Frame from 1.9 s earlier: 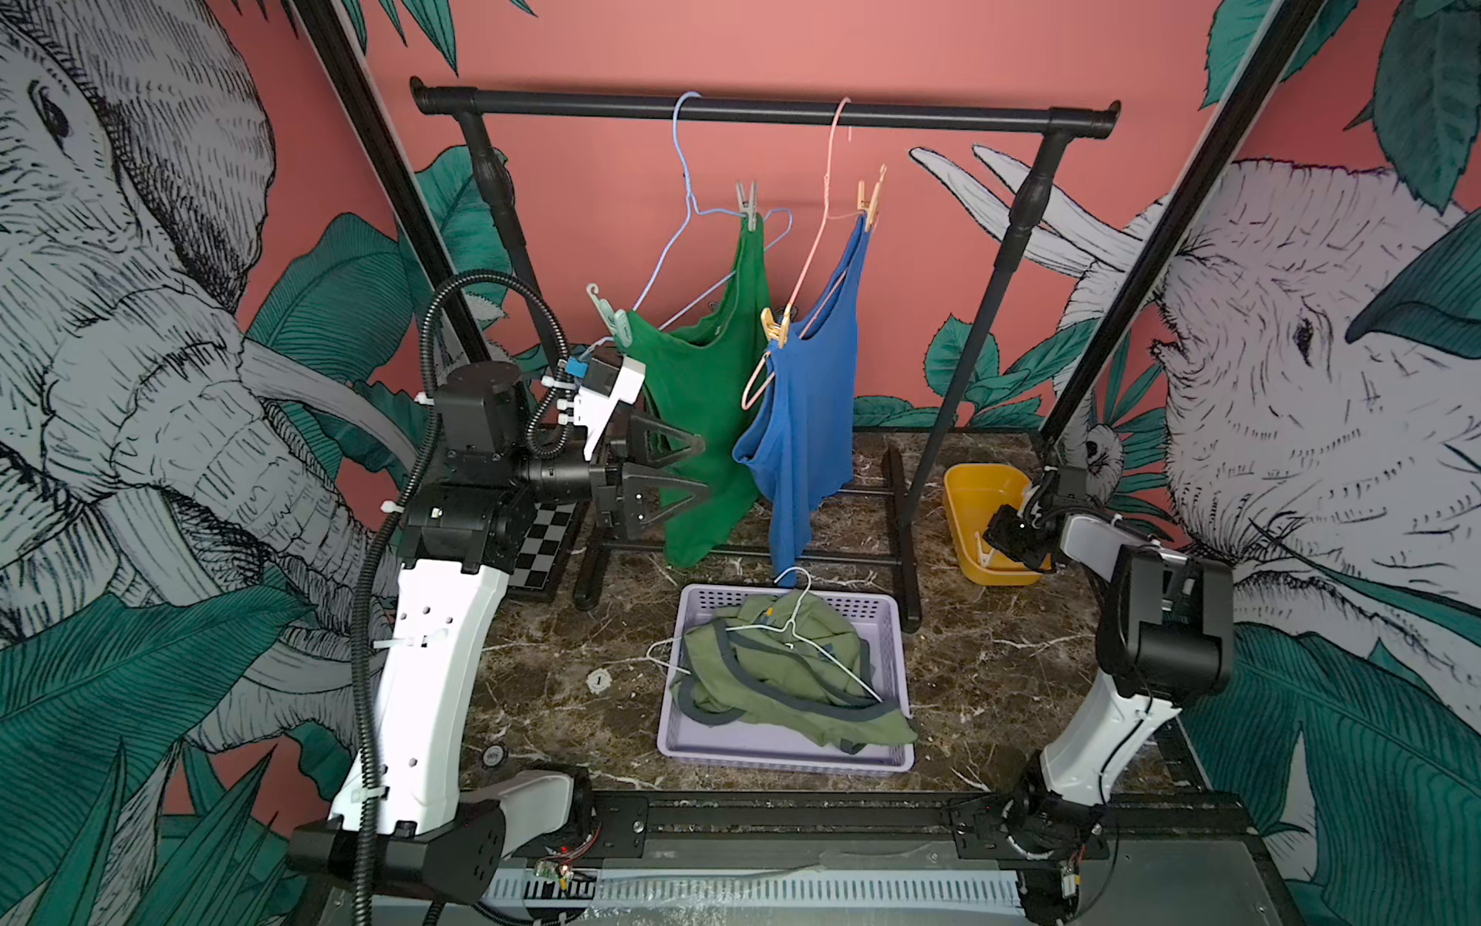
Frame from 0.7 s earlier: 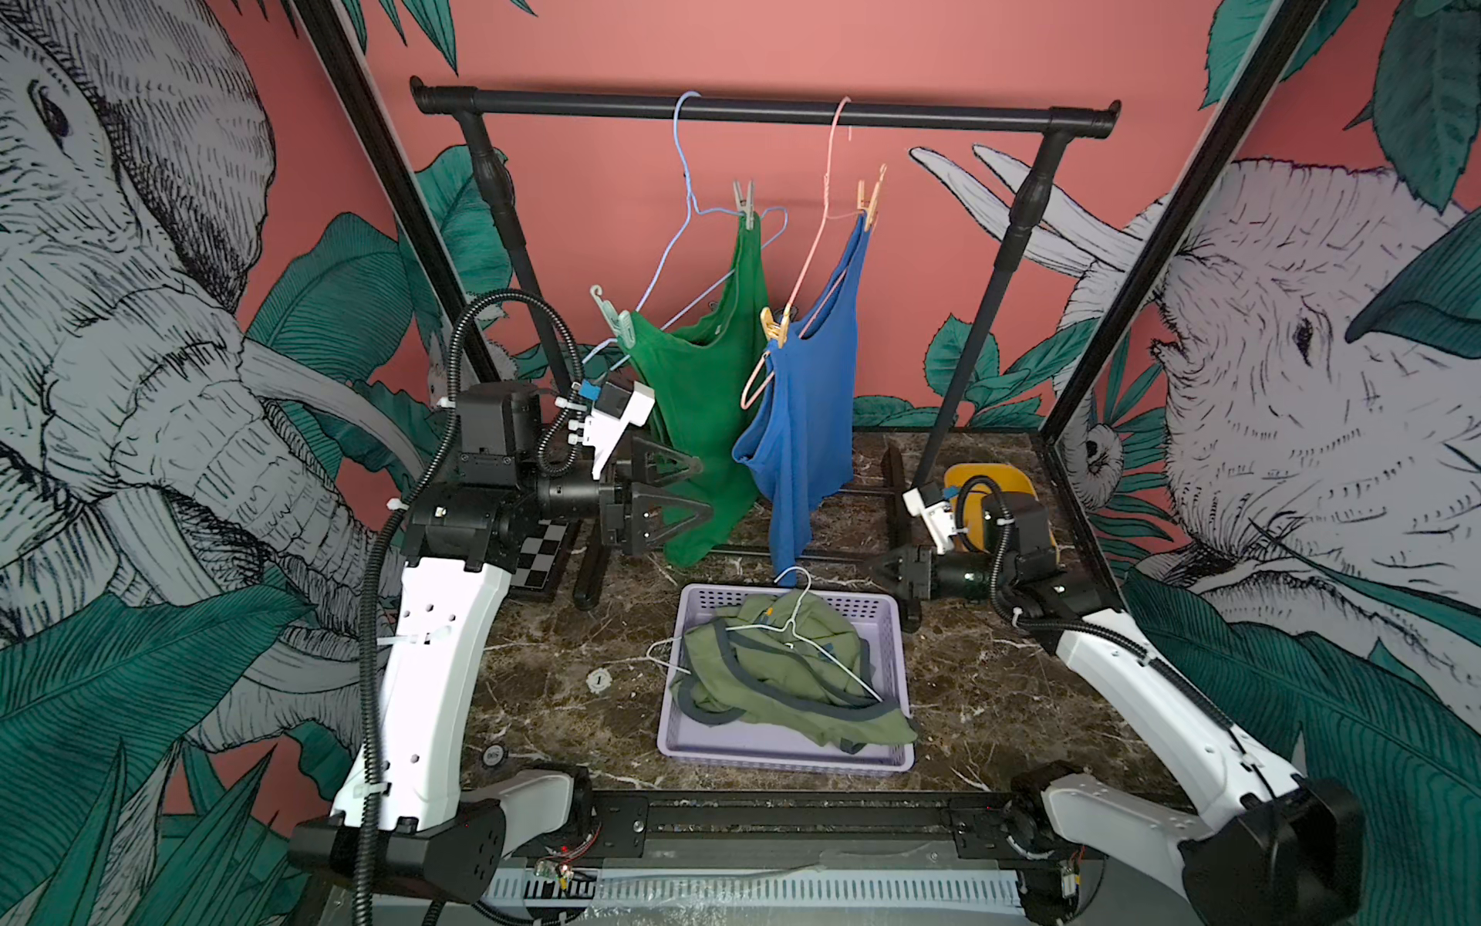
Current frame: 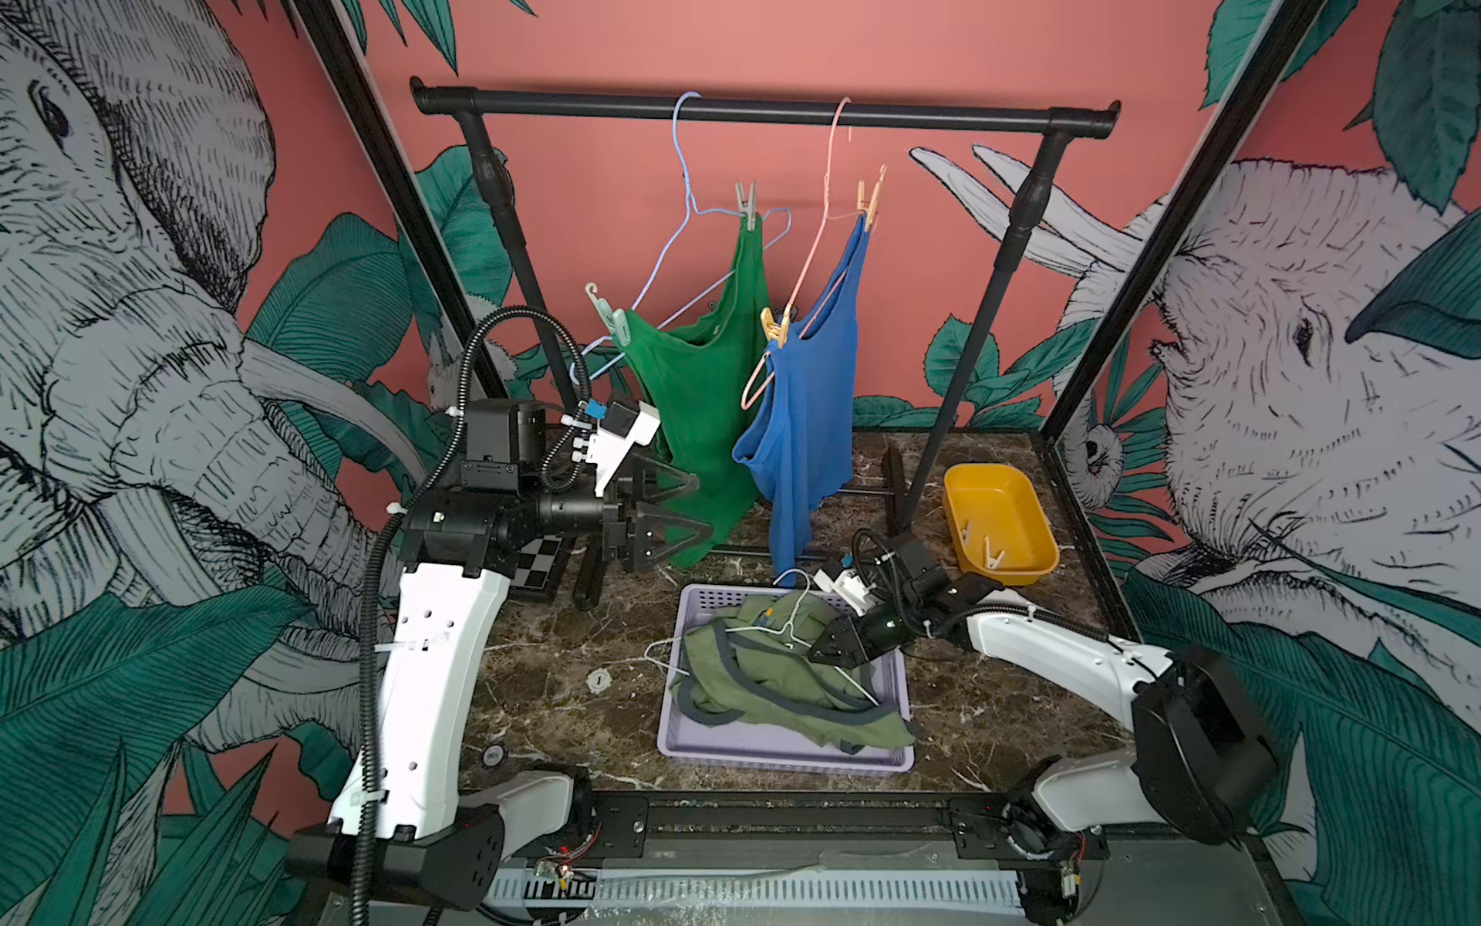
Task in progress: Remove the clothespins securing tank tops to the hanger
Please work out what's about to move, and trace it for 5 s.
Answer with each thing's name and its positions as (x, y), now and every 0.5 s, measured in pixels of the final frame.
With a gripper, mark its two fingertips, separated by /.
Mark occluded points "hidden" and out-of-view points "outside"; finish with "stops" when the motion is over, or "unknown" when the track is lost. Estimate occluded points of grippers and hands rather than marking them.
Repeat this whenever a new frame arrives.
white wire hanger: (773, 648) (771, 648) (771, 648) (782, 644) (777, 623) (767, 598) (766, 593) (764, 596) (761, 604) (771, 611) (794, 620)
left gripper: (701, 482)/(710, 530) (701, 486)/(710, 535) (701, 486)/(710, 535) (690, 475)/(712, 517) (675, 510)/(699, 545) (659, 556)/(683, 583) (661, 550)/(684, 576) (677, 548)/(691, 567) (685, 553)/(692, 562) (681, 552)/(688, 559) (671, 549)/(678, 556)
right gripper: (808, 648)/(824, 664) (808, 660)/(819, 669) (801, 653)/(810, 660) (808, 643)/(818, 650) (803, 619)/(811, 628) (795, 592)/(802, 603) (793, 588)/(800, 597) (787, 593)/(794, 602) (780, 601)/(787, 611) (792, 608)/(799, 617) (824, 618)/(831, 627)

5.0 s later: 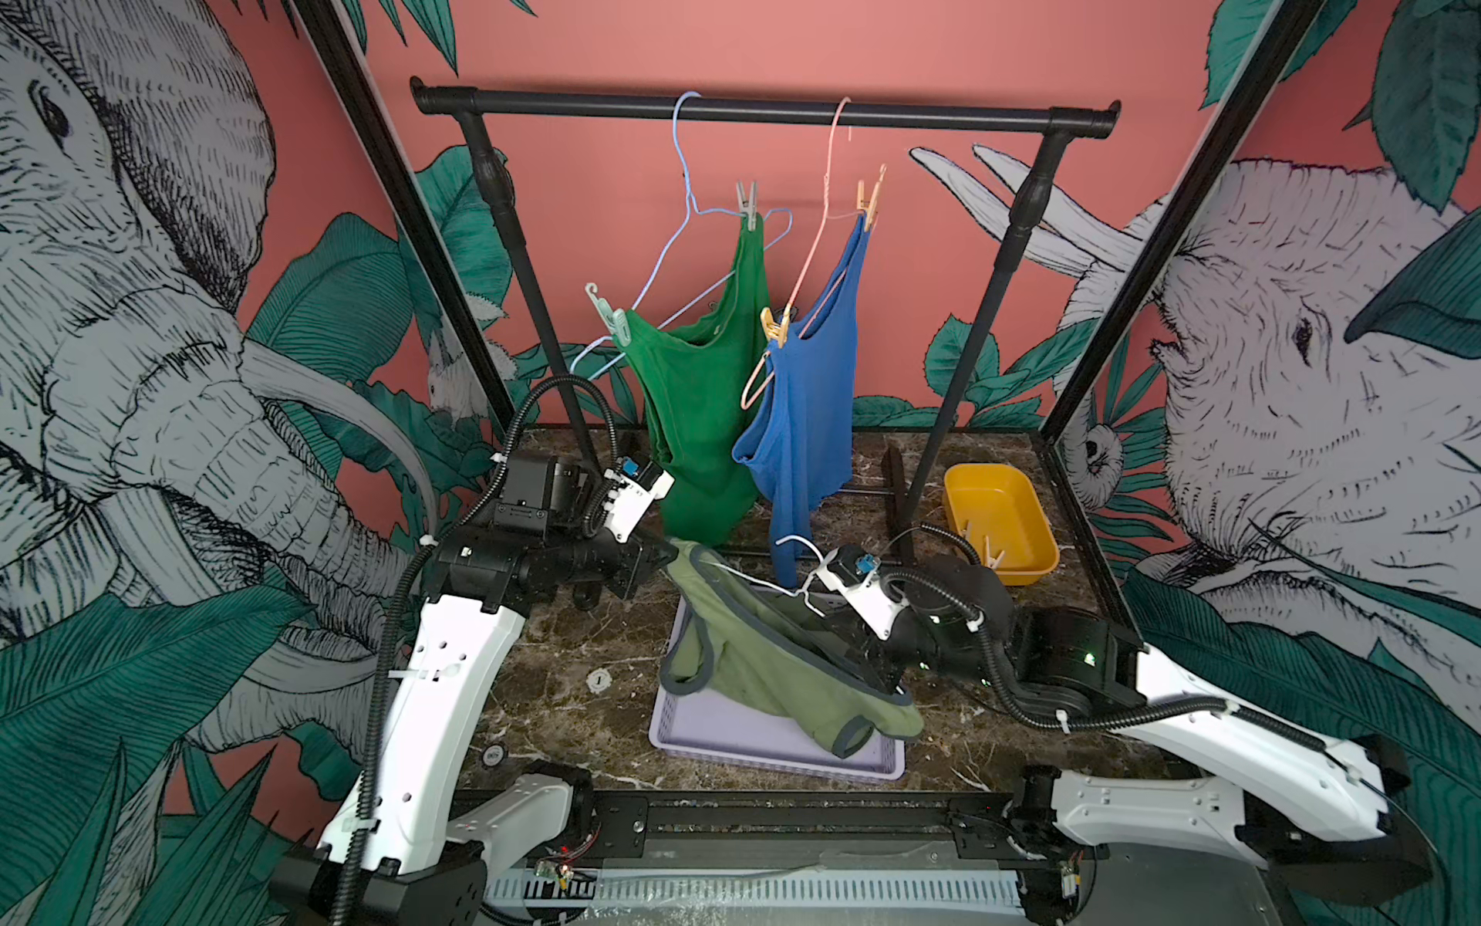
white wire hanger: (794, 620) (817, 625) (826, 624) (808, 601) (791, 569) (825, 571) (909, 554) (956, 502) (945, 398) (954, 387) (954, 456)
left gripper: (671, 549)/(678, 556) (661, 544)/(666, 551) (661, 547)/(666, 554) (676, 566)/(681, 573) (684, 585)/(693, 598) (677, 564)/(699, 602) (673, 511)/(700, 556) (675, 476)/(704, 524) (683, 467)/(712, 514) (700, 444)/(726, 494) (728, 443)/(748, 493)
right gripper: (824, 618)/(831, 627) (854, 624)/(861, 633) (868, 625)/(875, 634) (849, 608)/(855, 617) (828, 583)/(835, 593) (860, 579)/(867, 588) (937, 557)/(944, 566) (979, 505)/(986, 514) (968, 407)/(975, 416) (977, 395)/(984, 404) (977, 457)/(984, 466)

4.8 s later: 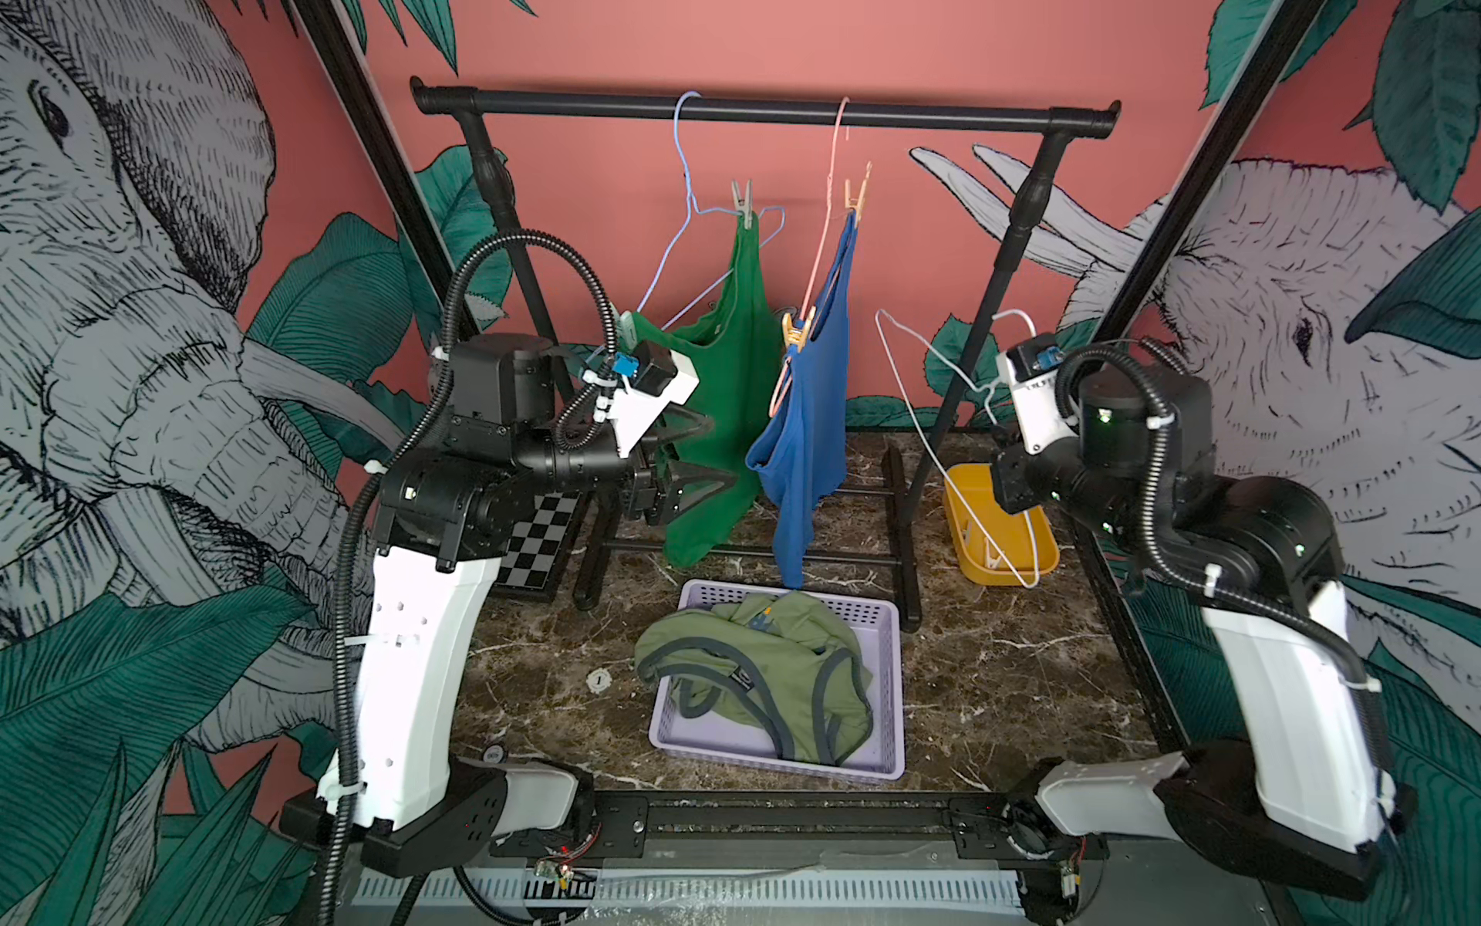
white wire hanger: (970, 428) (930, 497) (891, 565) (852, 611) (814, 623) (795, 626) (801, 618) (817, 602) (852, 581) (905, 569) (977, 463)
left gripper: (715, 424)/(738, 477) (747, 471)/(763, 517) (779, 518)/(788, 557) (785, 556)/(789, 586) (753, 580)/(754, 598) (742, 591)/(742, 602) (752, 583)/(752, 595) (759, 561)/(758, 588) (720, 484)/(735, 555) (606, 350)/(662, 472) (708, 431)/(729, 493)
right gripper: (993, 433)/(1000, 442) (954, 493)/(961, 503) (916, 554)/(923, 563) (895, 603)/(906, 617) (898, 636)/(922, 660) (920, 660)/(959, 693) (922, 669)/(965, 703) (890, 664)/(915, 687) (925, 659)/(936, 671) (993, 664)/(1002, 676) (1016, 595)/(1025, 607)

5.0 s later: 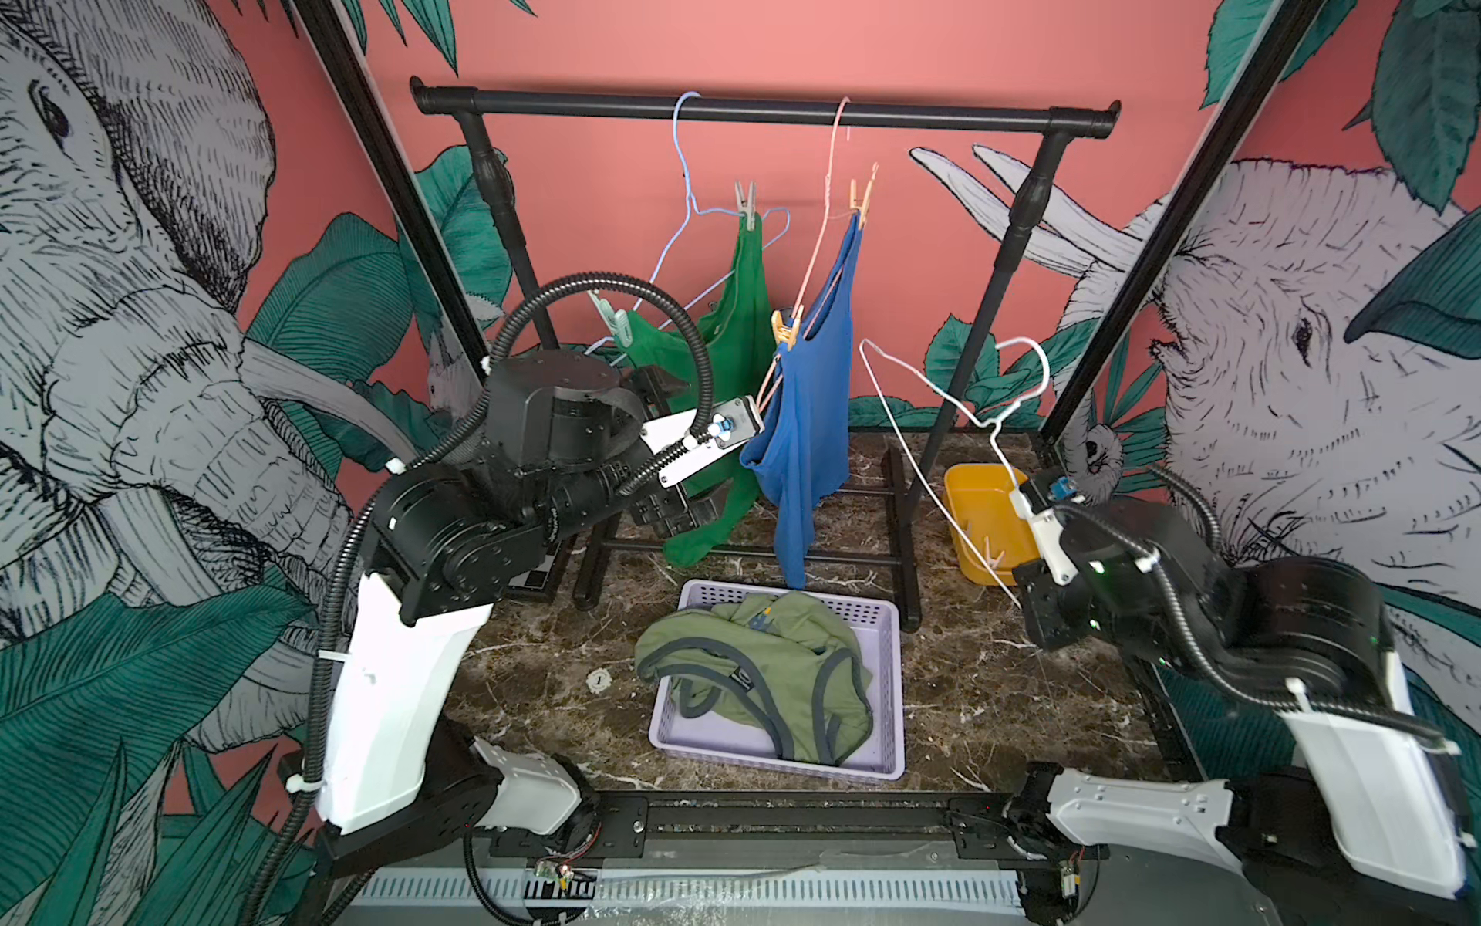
white wire hanger: (977, 463) (964, 298) (971, 233) (986, 200) (990, 204) (967, 234) (947, 239) (961, 261) (976, 273) stops
orange clothespin: (787, 329) (787, 329) (787, 329) (787, 329) (787, 329) (787, 329) (787, 329) (787, 329) (787, 329) (796, 328) (819, 327)
left gripper: (708, 431)/(729, 493) (695, 476)/(720, 539) (718, 492)/(733, 550) (742, 499)/(749, 552) (753, 504)/(754, 556) (757, 509)/(754, 563) (745, 496)/(749, 549) (711, 457)/(730, 514) (675, 432)/(704, 488) (665, 455)/(697, 506) (660, 464)/(692, 515)
right gripper: (1016, 595)/(1025, 607) (972, 443)/(982, 452) (961, 379)/(970, 388) (964, 349)/(974, 358) (964, 344)/(973, 353) (953, 354)/(963, 363) (935, 359)/(944, 370) (957, 355)/(963, 388) (955, 349)/(934, 403) (894, 366)/(850, 405) (851, 384)/(829, 427)

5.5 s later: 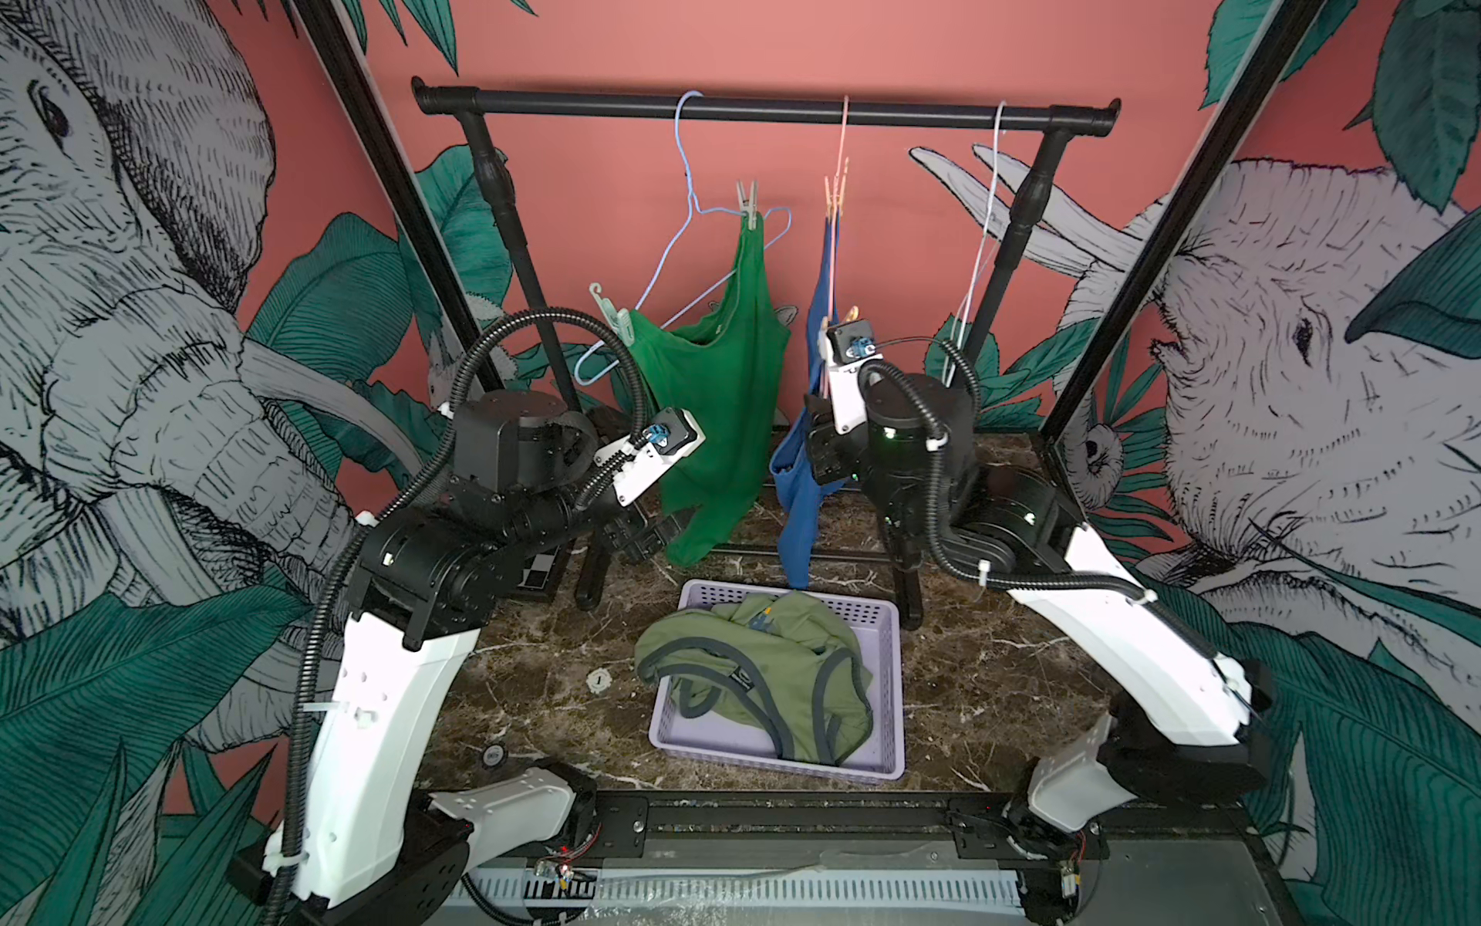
pink wire hanger: (835, 271) (845, 271) (845, 270) (840, 267) (836, 258) (843, 244) (878, 219) (899, 226) (894, 257) (903, 254) (903, 286)
blue tank top: (810, 417) (818, 407) (819, 406) (819, 400) (818, 391) (827, 380) (841, 359) (869, 362) (876, 392) (866, 400) (868, 430)
orange clothespin: (842, 326) (882, 326) (884, 325) (887, 320) (886, 310) (898, 293) (930, 278) (954, 287) (968, 315) (1015, 318) (1053, 361)
orange clothespin: (835, 192) (799, 194) (797, 194) (785, 190) (777, 182) (781, 167) (819, 138) (839, 141) (825, 173) (806, 170) (770, 194)
light blue wire hanger: (683, 262) (683, 262) (683, 262) (682, 263) (671, 260) (648, 252) (640, 256) (628, 257) stops
bright green tank top: (706, 400) (706, 400) (708, 400) (710, 400) (706, 395) (694, 386) (683, 382) (666, 384) stops
pale green clothespin: (611, 315) (612, 315) (613, 316) (618, 320) (609, 321) (568, 312) (556, 312) (529, 296) stops
grey clothespin: (745, 206) (745, 206) (745, 206) (740, 204) (728, 198) (721, 189) (712, 197) (705, 212) stops
left gripper: (655, 472)/(687, 523) (656, 476)/(687, 528) (658, 482)/(688, 535) (662, 481)/(692, 533) (666, 479)/(697, 530) (666, 477)/(697, 528) (666, 477)/(697, 528) (666, 481)/(697, 532) (659, 474)/(687, 530) (653, 472)/(681, 531) (630, 470)/(664, 552)
right gripper: (808, 403)/(808, 449) (858, 365)/(856, 412) (848, 380)/(857, 403) (864, 375)/(871, 387) (864, 365)/(871, 377) (877, 346)/(884, 358) (905, 333)/(912, 345) (928, 340)/(935, 352) (942, 369)/(949, 380) (975, 380)/(980, 394) (1006, 425)/(1011, 437)

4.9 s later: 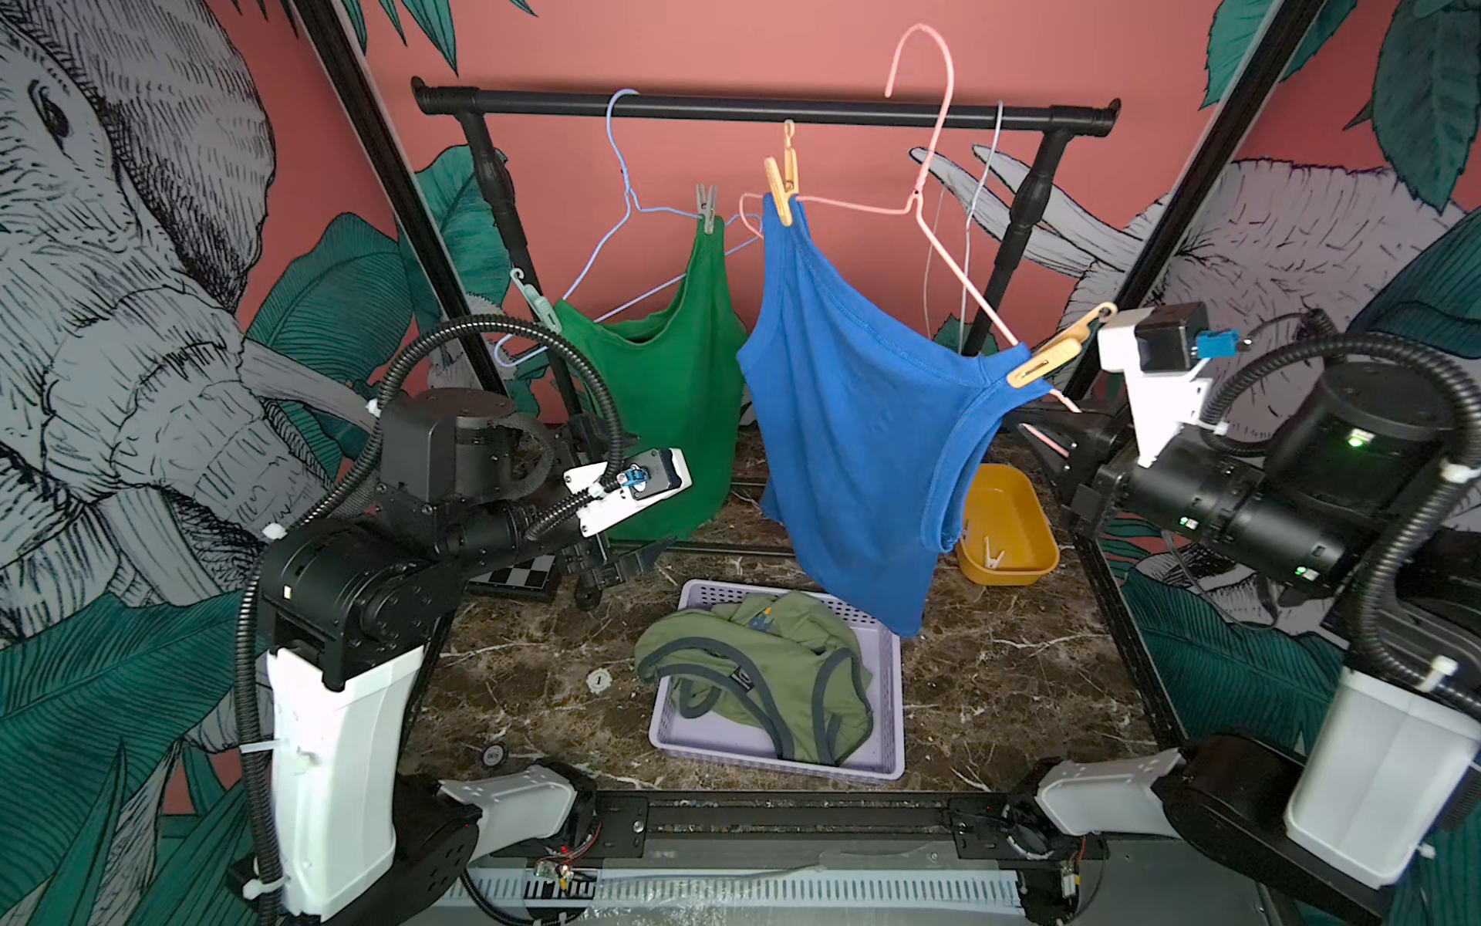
pink wire hanger: (912, 271) (868, 345) (794, 444) (743, 486) (715, 506) (706, 519) (706, 520) (713, 542) (720, 556) stops
blue tank top: (875, 417) (842, 482) (791, 553) (764, 588) (739, 597) (733, 605) (732, 606) (734, 616) stops
orange clothespin: (1058, 350) (1034, 405) (947, 470) (896, 493) (863, 504) (850, 512) (841, 513) (845, 547) (851, 571) stops
orange clothespin: (782, 178) (722, 255) (659, 387) (622, 456) (593, 478) (585, 491) (585, 493) (594, 501) (602, 507) stops
left gripper: (634, 475)/(666, 546) (613, 451)/(653, 574) (609, 396)/(666, 514) (680, 391)/(727, 479) (706, 435)/(739, 490) (725, 470)/(734, 479) (726, 470)/(734, 479) (735, 492)/(742, 500) (742, 506)/(749, 514) stops
right gripper: (1011, 414)/(1016, 426) (986, 470)/(990, 482) (926, 530)/(930, 542) (882, 549)/(886, 560) (856, 559)/(858, 571) (850, 561)/(850, 579) (874, 542)/(866, 590) (874, 535)/(860, 594) (865, 542)/(850, 589) (862, 553)/(847, 582) (861, 557)/(845, 581)

